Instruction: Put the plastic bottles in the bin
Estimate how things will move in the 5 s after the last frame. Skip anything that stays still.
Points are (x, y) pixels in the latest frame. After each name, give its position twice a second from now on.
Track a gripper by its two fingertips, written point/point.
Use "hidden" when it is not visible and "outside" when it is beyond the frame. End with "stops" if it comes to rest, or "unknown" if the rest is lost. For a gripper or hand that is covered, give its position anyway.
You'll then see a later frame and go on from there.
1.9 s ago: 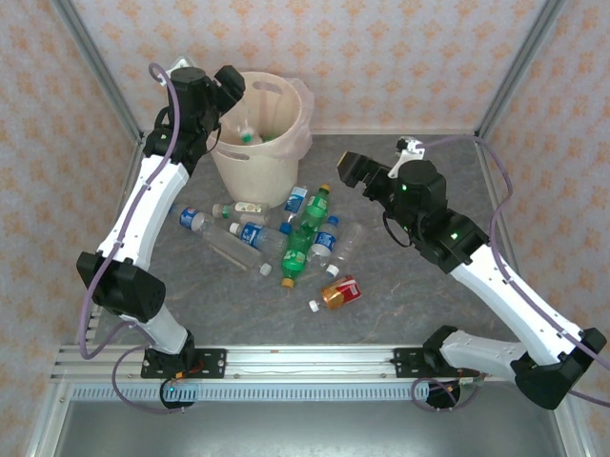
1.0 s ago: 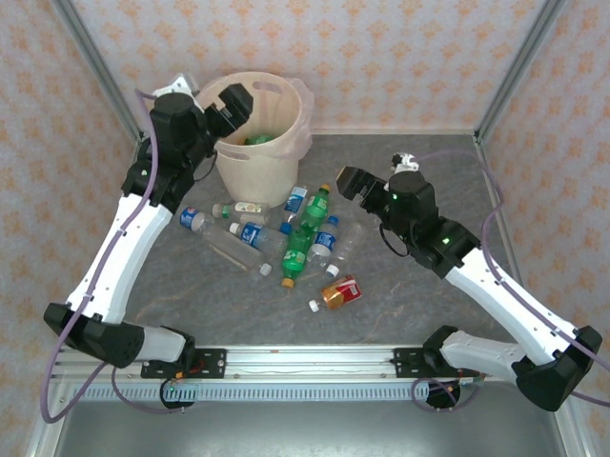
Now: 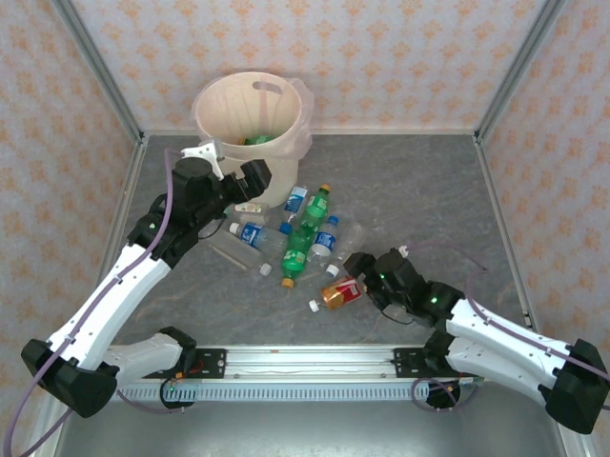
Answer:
amber bottle with red label: (337, 293) (335, 294) (333, 296) (327, 298) (323, 300) (321, 302) (319, 302) (319, 293) (317, 292) (319, 261) (322, 208)
robot's left gripper: (233, 176)/(264, 165) (236, 177)/(267, 167) (235, 179)/(266, 169) (234, 179)/(265, 169) (234, 179)/(265, 169) (235, 183)/(266, 172) (232, 187)/(264, 179) (229, 188)/(261, 180) (227, 188)/(260, 180) (226, 188)/(258, 179) (219, 177)/(253, 168)
robot's right gripper: (348, 264)/(365, 285) (347, 275)/(361, 296) (343, 281)/(356, 301) (338, 280)/(352, 301) (332, 281)/(350, 304) (327, 290)/(345, 317) (318, 293)/(336, 320) (323, 270)/(335, 298) (318, 274)/(332, 296) (320, 273)/(331, 288) (331, 226)/(342, 241)

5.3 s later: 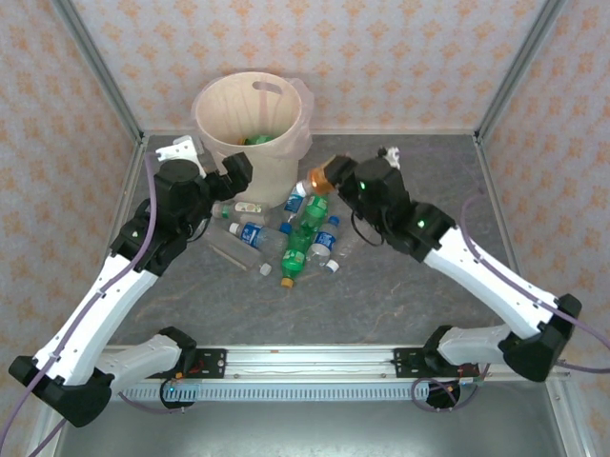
large clear square bottle: (236, 251) (236, 251) (236, 251) (236, 251) (236, 251) (236, 251) (236, 252) (236, 253) (236, 253) (230, 246) (223, 221)
robot's left gripper: (205, 169)/(241, 157) (180, 172)/(216, 156) (174, 178)/(211, 162) (178, 180)/(214, 164) (190, 202)/(222, 183) (196, 245)/(217, 221) (200, 252)/(219, 230) (203, 246)/(221, 225) (207, 250)/(223, 232) (205, 247)/(217, 233) (189, 198)/(201, 182)
robot's right gripper: (332, 165)/(346, 180) (292, 84)/(312, 96) (268, 94)/(298, 105) (271, 92)/(307, 105) (301, 131)/(337, 143) (333, 164)/(367, 176) (343, 169)/(376, 183) (343, 169)/(376, 184) (342, 170)/(375, 184) (342, 170)/(374, 185) (331, 174)/(363, 188)

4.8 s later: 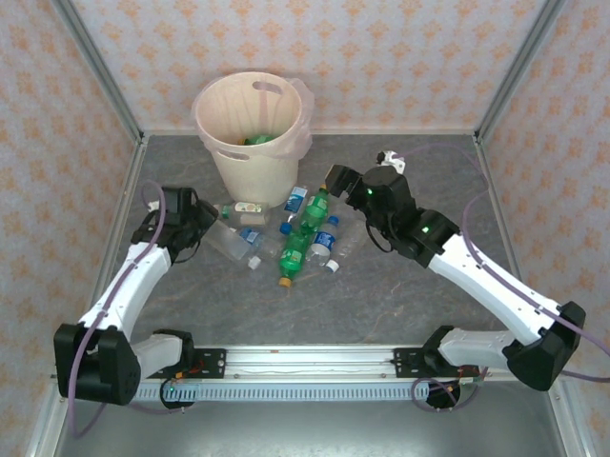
large clear square bottle: (227, 242) (217, 189) (211, 169) (206, 166) (202, 209) (192, 185) (214, 114) (229, 110) (240, 136) (249, 135) (255, 133)
robot's left gripper: (197, 228)/(209, 213) (176, 157)/(188, 140) (170, 145)/(183, 129) (165, 133)/(179, 118) (166, 196)/(181, 182) (143, 161)/(160, 146) (162, 75)/(182, 61) (193, 63)/(216, 58) (189, 82)/(231, 75) (171, 127)/(210, 113) (196, 215)/(218, 193)
robot's right gripper: (336, 172)/(369, 186) (330, 170)/(363, 184) (323, 174)/(356, 186) (308, 183)/(341, 193) (303, 185)/(337, 194) (305, 186)/(339, 195) (312, 181)/(345, 191) (319, 180)/(353, 191) stops

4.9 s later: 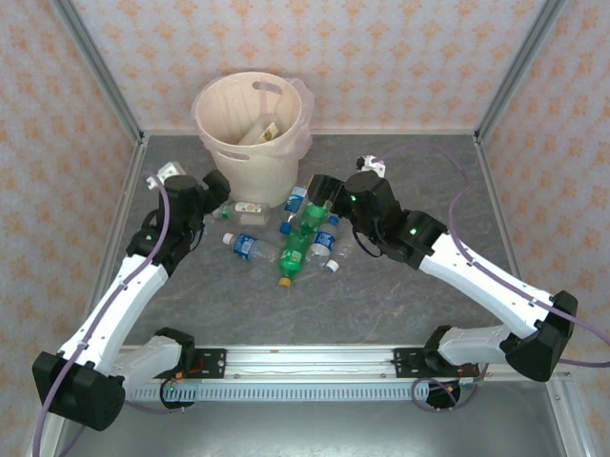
blue-label bottle with white cap: (251, 248) (251, 248) (251, 248) (250, 248) (249, 248) (243, 196) (238, 144) (236, 106) (247, 121) (258, 136) (261, 140)
robot's left gripper: (188, 198)/(216, 177) (217, 243)/(226, 222) (220, 245)/(227, 228) (224, 247)/(231, 232) (224, 236)/(227, 229) (206, 196)/(208, 190) (177, 102)/(180, 96) (199, 72)/(207, 68) (218, 81)/(248, 77) (205, 102)/(245, 93) (209, 166)/(244, 156)
robot's right gripper: (317, 181)/(352, 192) (329, 180)/(360, 193) (327, 180)/(358, 194) (328, 180)/(358, 194) (327, 181)/(358, 195) (323, 183)/(354, 197) (323, 183)/(354, 196) (324, 181)/(355, 194) (325, 182)/(356, 196) (344, 193)/(372, 209) (354, 211)/(378, 226)

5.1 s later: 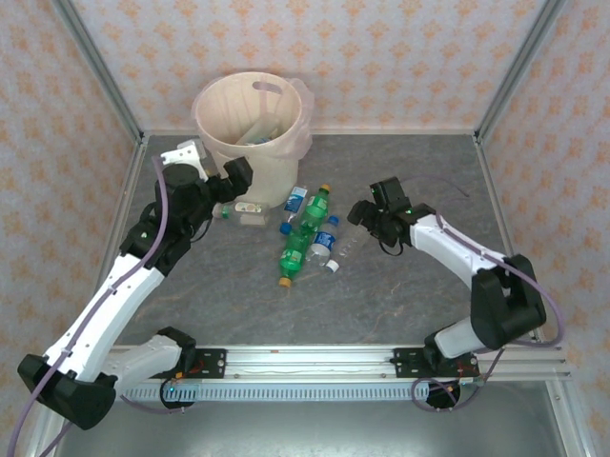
slim clear bottle with white cap: (349, 245) (351, 246) (353, 250) (357, 233) (330, 194) (295, 150) (269, 121) (273, 132) stops
robot's left gripper: (208, 172)/(242, 160) (203, 180)/(237, 168) (202, 181)/(235, 170) (197, 183)/(231, 170) (189, 170)/(222, 153) (181, 177)/(213, 159) (177, 179)/(210, 162) (185, 179)/(219, 163) (178, 186)/(211, 166) (163, 204)/(188, 181) (152, 220)/(165, 202)
robot's right gripper: (355, 217)/(379, 232) (349, 222)/(370, 234) (349, 231)/(367, 241) (356, 219)/(371, 228) (356, 114)/(372, 123) (281, 53)/(302, 58) (257, 74)/(296, 77) (264, 71)/(305, 73) (299, 111)/(339, 115) (346, 144)/(381, 154) (357, 154)/(390, 165)

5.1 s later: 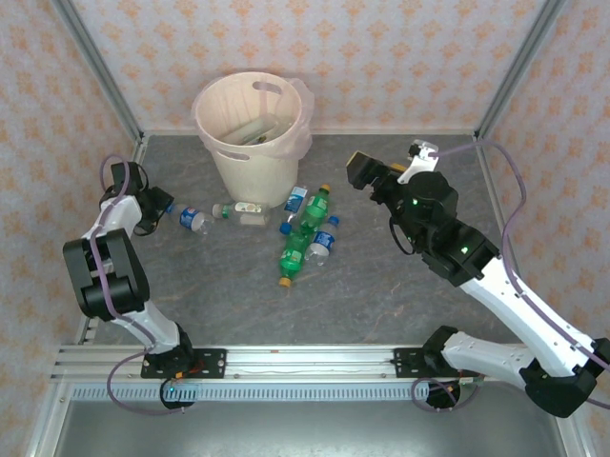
Pepsi bottle with blue cap: (192, 219) (192, 219) (192, 219) (192, 219) (194, 216) (181, 182) (203, 134) (238, 107) hidden hidden (227, 118)
robot's left gripper: (153, 220)/(165, 203) (158, 214)/(168, 199) (162, 214)/(170, 200) (168, 214)/(175, 202) (173, 207)/(176, 200) (148, 167)/(151, 160) (153, 103)/(158, 97) (216, 68)/(226, 65) (236, 69)/(254, 67) (218, 72)/(262, 64) (217, 148)/(248, 140)
robot's right gripper: (358, 154)/(391, 166) (355, 160)/(389, 171) (348, 162)/(382, 173) (346, 163)/(380, 173) (350, 161)/(384, 172) (347, 162)/(379, 173) (330, 159)/(363, 169) (326, 160)/(360, 169) (331, 158)/(364, 168) (330, 167)/(364, 176) (326, 185)/(356, 196)

